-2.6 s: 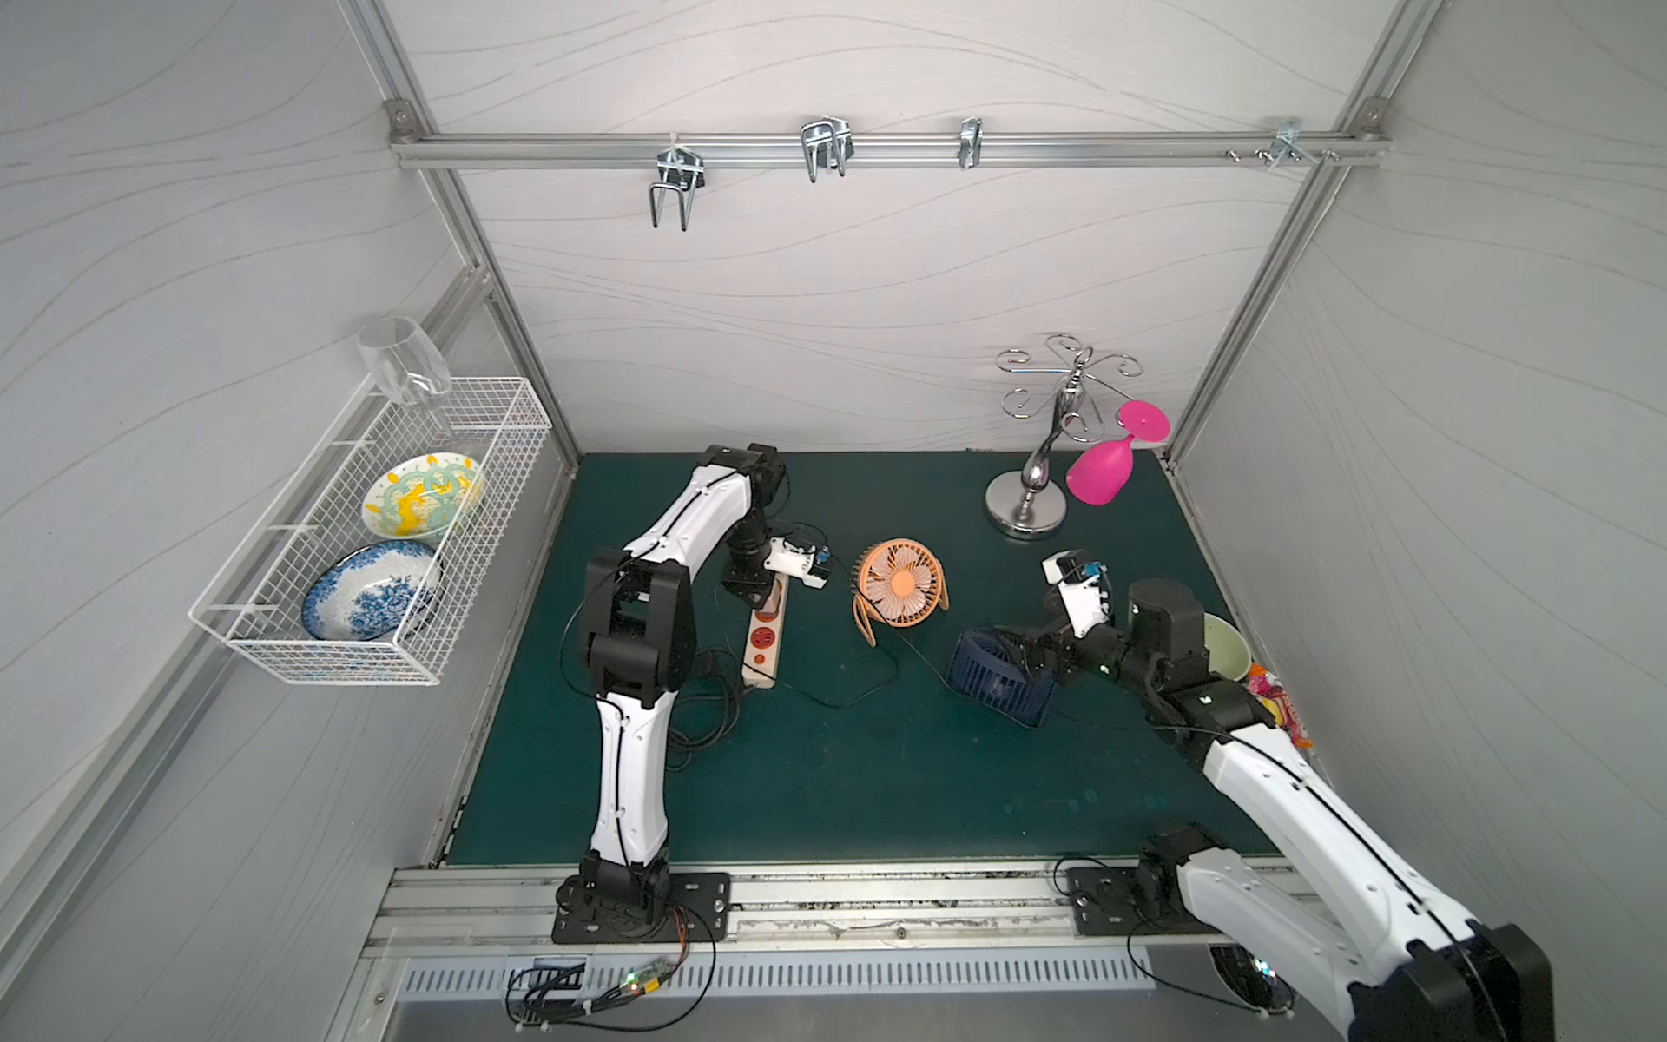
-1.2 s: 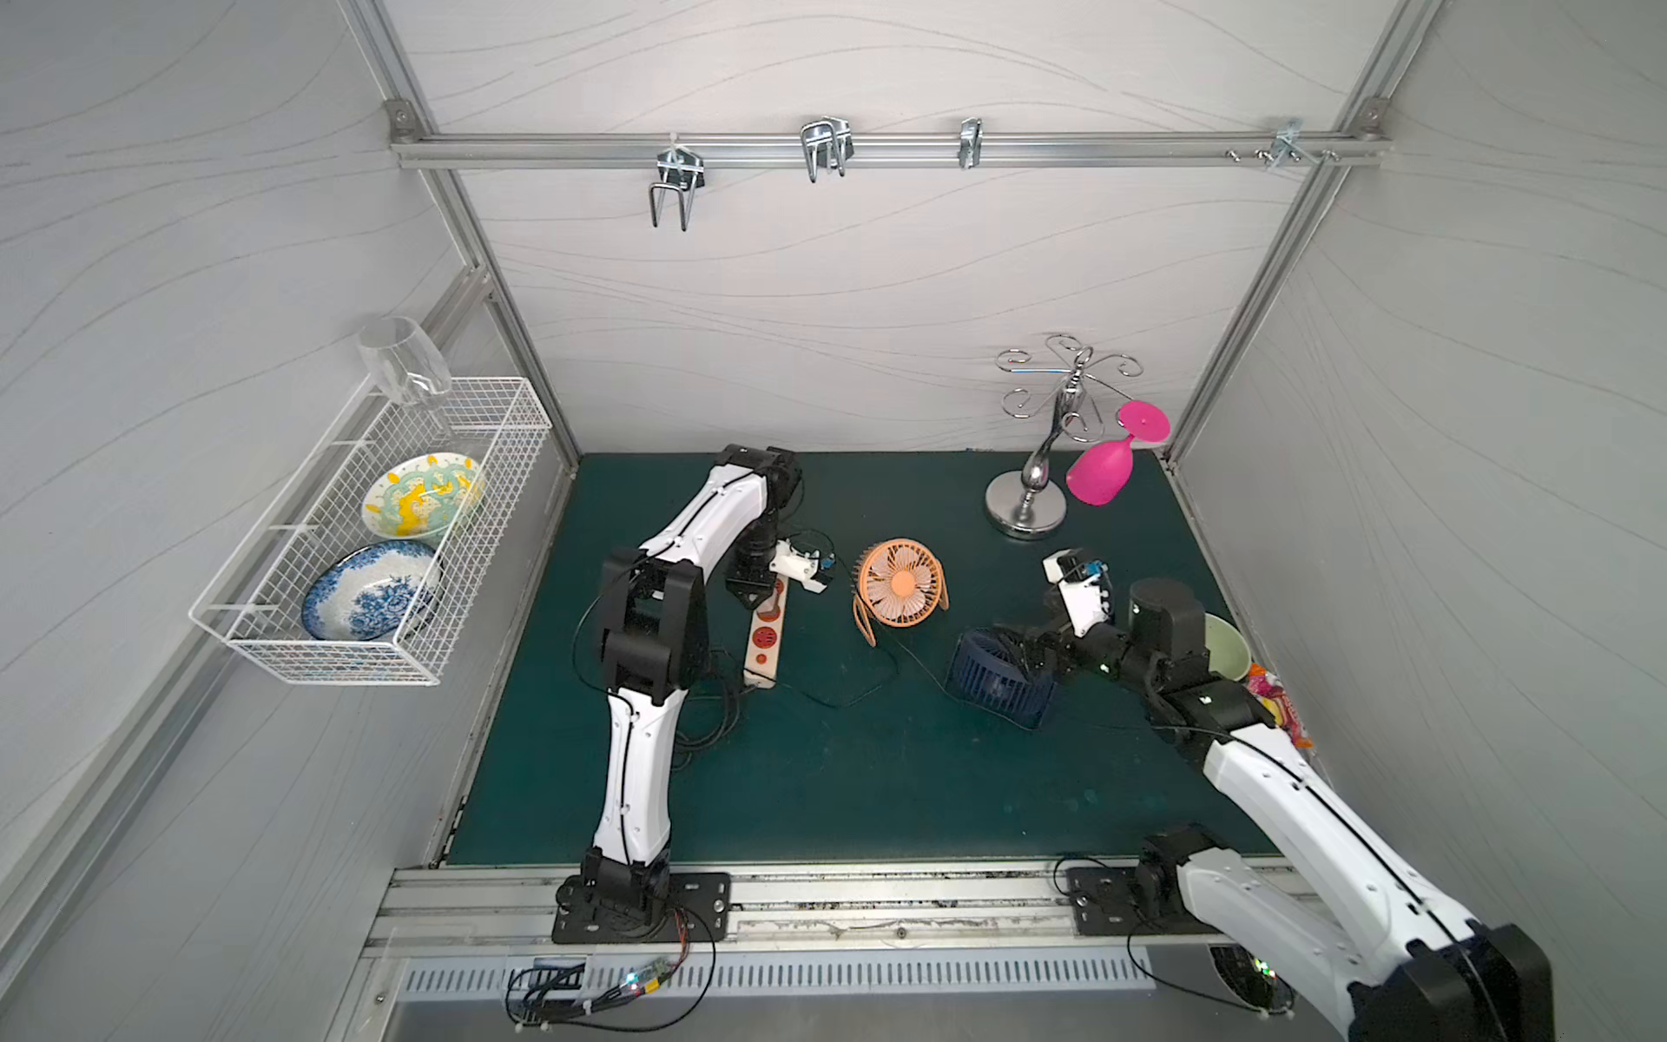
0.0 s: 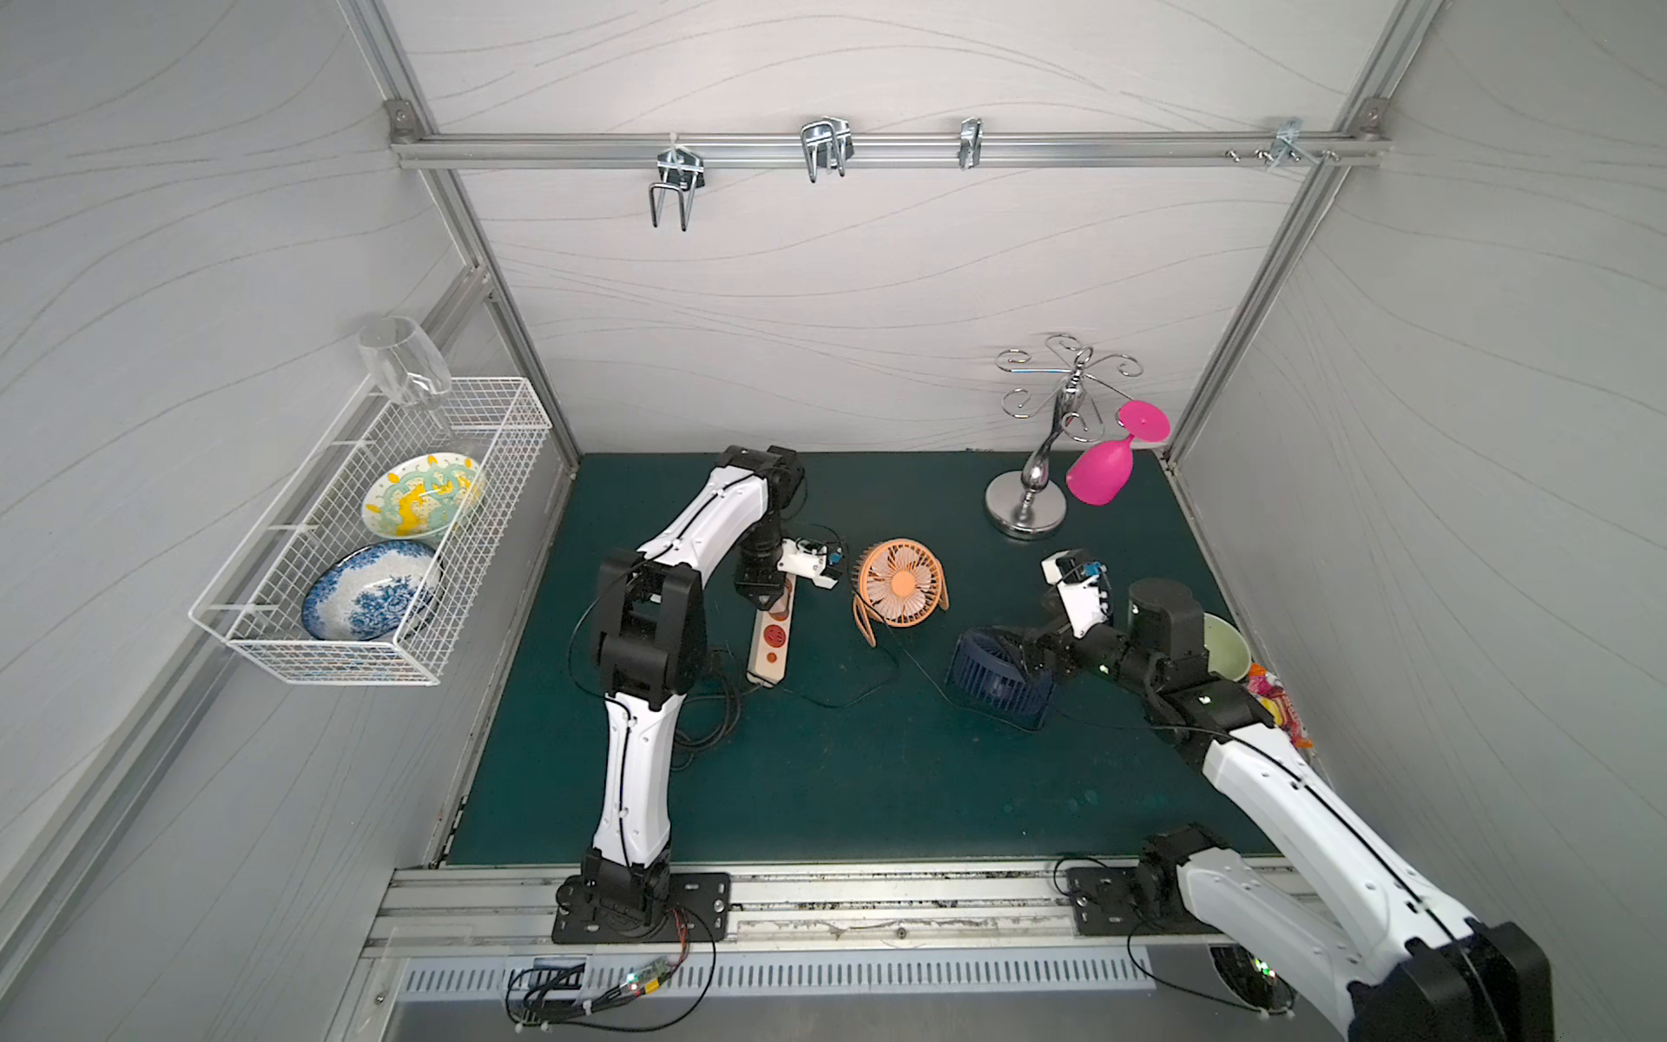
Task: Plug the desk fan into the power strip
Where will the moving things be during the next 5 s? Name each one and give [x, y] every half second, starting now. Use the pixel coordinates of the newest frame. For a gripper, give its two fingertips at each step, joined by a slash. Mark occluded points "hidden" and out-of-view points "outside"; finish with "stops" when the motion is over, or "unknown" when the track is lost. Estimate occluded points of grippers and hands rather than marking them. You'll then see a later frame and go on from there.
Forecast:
left gripper: [763, 607]/[784, 597] [763, 607]/[784, 597] [755, 597]/[779, 602] [755, 598]/[779, 605] [756, 599]/[779, 607] [758, 600]/[779, 607] [759, 603]/[781, 611] [766, 612]/[791, 617] [756, 607]/[784, 609] [716, 585]/[736, 558] [706, 606]/[715, 563]
right gripper: [998, 643]/[995, 628] [995, 643]/[992, 628] [995, 643]/[992, 628] [995, 643]/[992, 628] [996, 643]/[993, 628] [998, 643]/[995, 628] [998, 643]/[995, 628] [1000, 643]/[997, 628] [1000, 643]/[998, 628] [1028, 633]/[1022, 598] [1074, 616]/[1066, 572]

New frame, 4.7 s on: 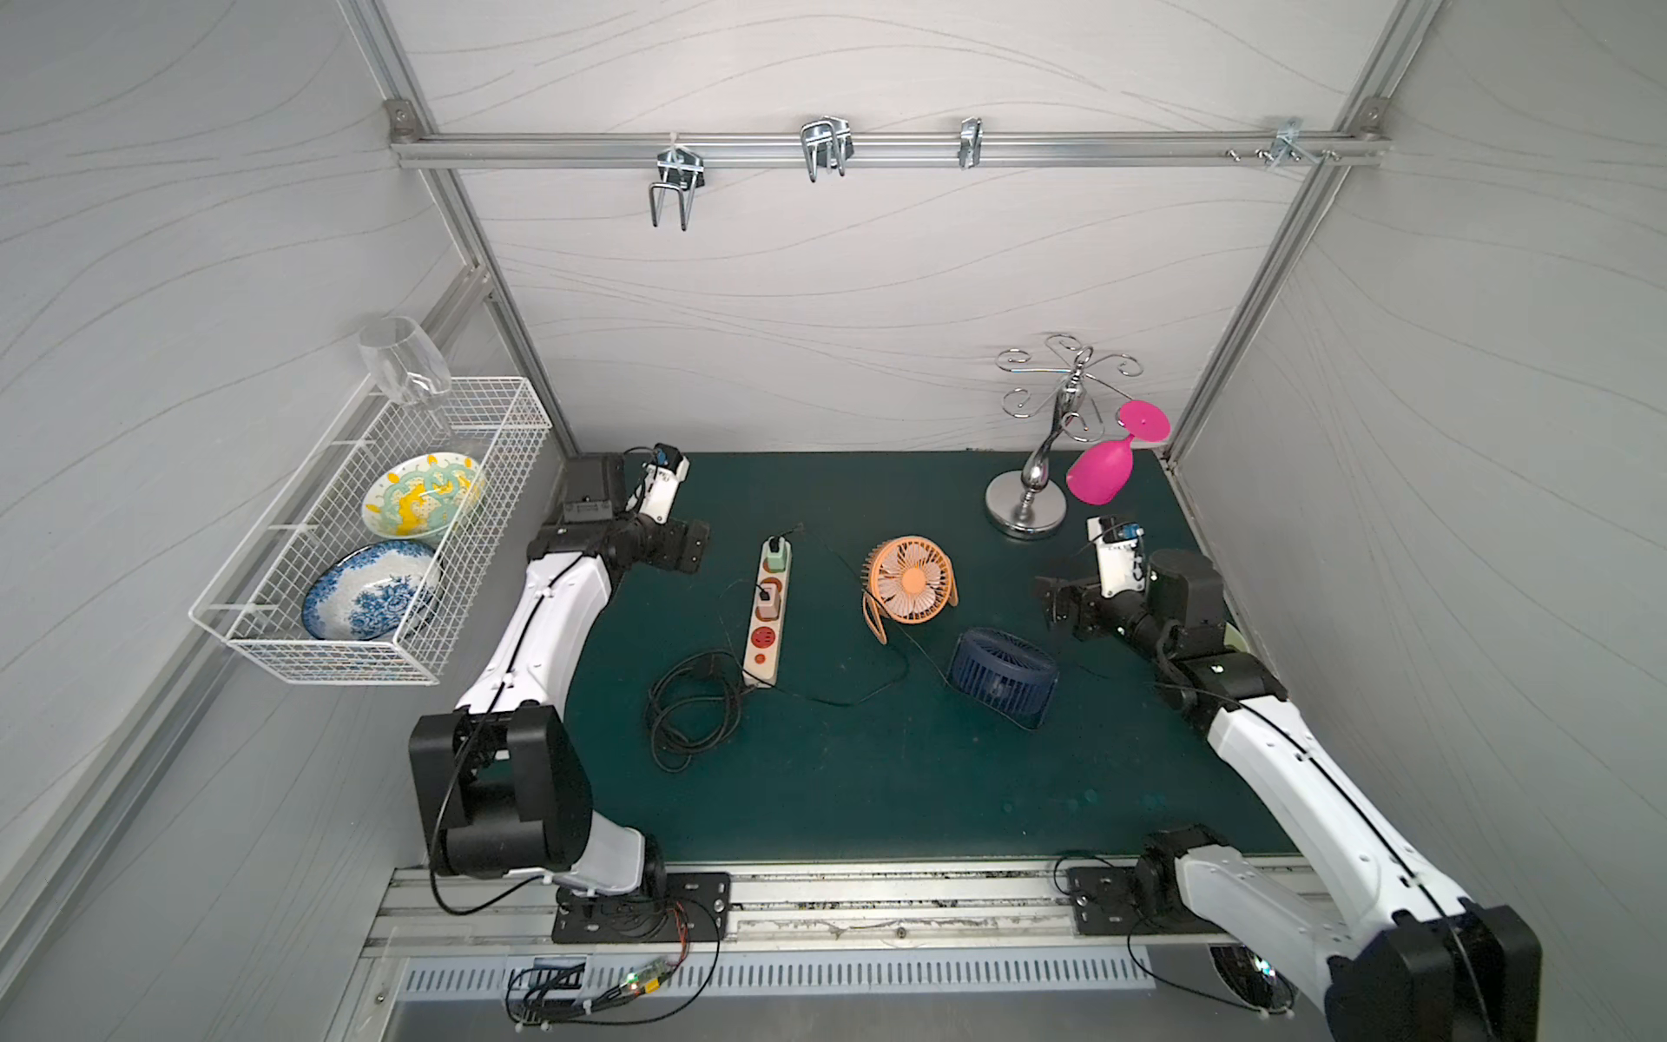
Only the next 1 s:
left gripper: [695, 573]/[708, 529] [714, 628]/[719, 586] [716, 636]/[719, 597]
right gripper: [1047, 625]/[1039, 578] [1091, 610]/[1084, 568] [1096, 614]/[1086, 570]

